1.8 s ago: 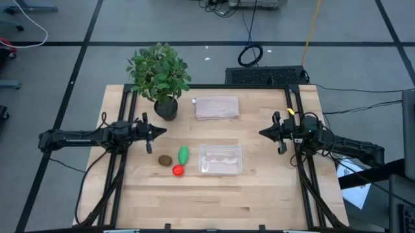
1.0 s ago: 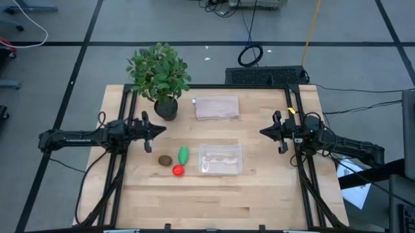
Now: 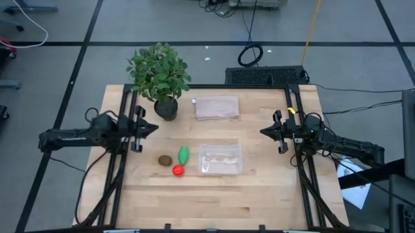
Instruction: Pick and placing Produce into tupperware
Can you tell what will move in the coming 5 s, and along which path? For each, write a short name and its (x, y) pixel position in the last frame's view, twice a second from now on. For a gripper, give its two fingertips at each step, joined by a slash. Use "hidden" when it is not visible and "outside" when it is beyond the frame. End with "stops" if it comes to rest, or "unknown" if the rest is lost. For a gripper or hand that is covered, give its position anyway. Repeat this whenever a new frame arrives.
robot's left gripper: (158, 126)/(158, 127) (164, 116)/(163, 130) (169, 121)/(168, 135) (165, 134)/(165, 146) (166, 140)/(166, 153) (166, 145)/(163, 157) (167, 154)/(165, 166) (168, 154)/(165, 166) (167, 155)/(164, 167) stops

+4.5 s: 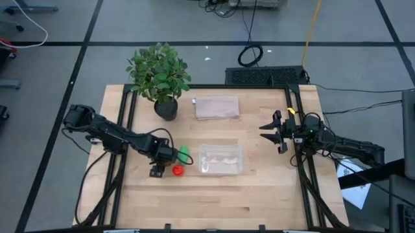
brown kiwi: (165, 161) (166, 160) (166, 160) (166, 159) hidden hidden (166, 140) (166, 143) (167, 146) (166, 144) (165, 138)
robot's left gripper: (167, 156)/(164, 168) (169, 157)/(166, 169) (168, 157)/(166, 166) (170, 154)/(167, 163) (169, 149)/(166, 159) (169, 141)/(167, 151) (171, 135)/(169, 147) (176, 139)/(174, 150) (174, 142)/(172, 153) (173, 141)/(171, 152) (172, 134)/(170, 145)

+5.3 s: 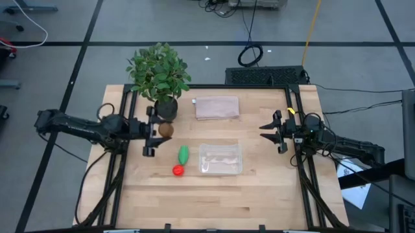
brown kiwi: (166, 130) (163, 102) (178, 87) (191, 75) (198, 83) (209, 100) (217, 119) (221, 135) (224, 144) (223, 149) (221, 154)
robot's left gripper: (172, 123)/(172, 136) (171, 92)/(172, 106) (186, 76)/(186, 91) (200, 70)/(199, 84) (204, 73)/(203, 87) (217, 99)/(215, 112) (221, 117)/(218, 127) (224, 133)/(221, 142) (226, 143)/(223, 152) (224, 152)/(221, 160) (224, 153)/(220, 161)

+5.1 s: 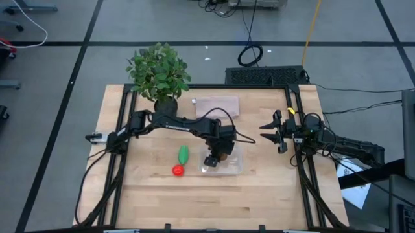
brown kiwi: (221, 155) (219, 156) (218, 158) hidden hidden hidden hidden hidden hidden (212, 162) (212, 162)
robot's left gripper: (223, 154)/(219, 162) (219, 154)/(216, 162) (220, 155)/(216, 164) (219, 158)/(213, 165) (217, 161)/(211, 168) (216, 160)/(210, 167) (217, 158)/(210, 167) (217, 155)/(210, 165) (223, 149)/(216, 159) (220, 140)/(214, 150) (206, 135)/(206, 136)

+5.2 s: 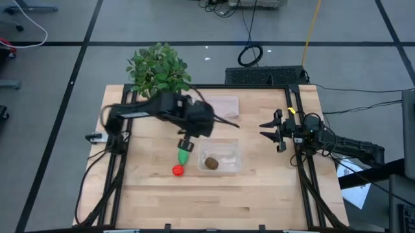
robot's left gripper: (202, 130)/(202, 130) (186, 111)/(186, 111) (166, 92)/(166, 92) (164, 89)/(164, 89) (178, 106)/(178, 106) (171, 122)/(171, 122) (171, 135)/(171, 135) (171, 142)/(171, 142) stops
robot's right gripper: (259, 133)/(259, 127) (259, 133)/(259, 127) (259, 133)/(259, 127) (259, 133)/(259, 127) (259, 133)/(259, 127) (259, 133)/(259, 127) (259, 133)/(259, 127) (259, 134)/(258, 129) (258, 130)/(258, 130) (258, 127)/(258, 127) (249, 121)/(249, 121)

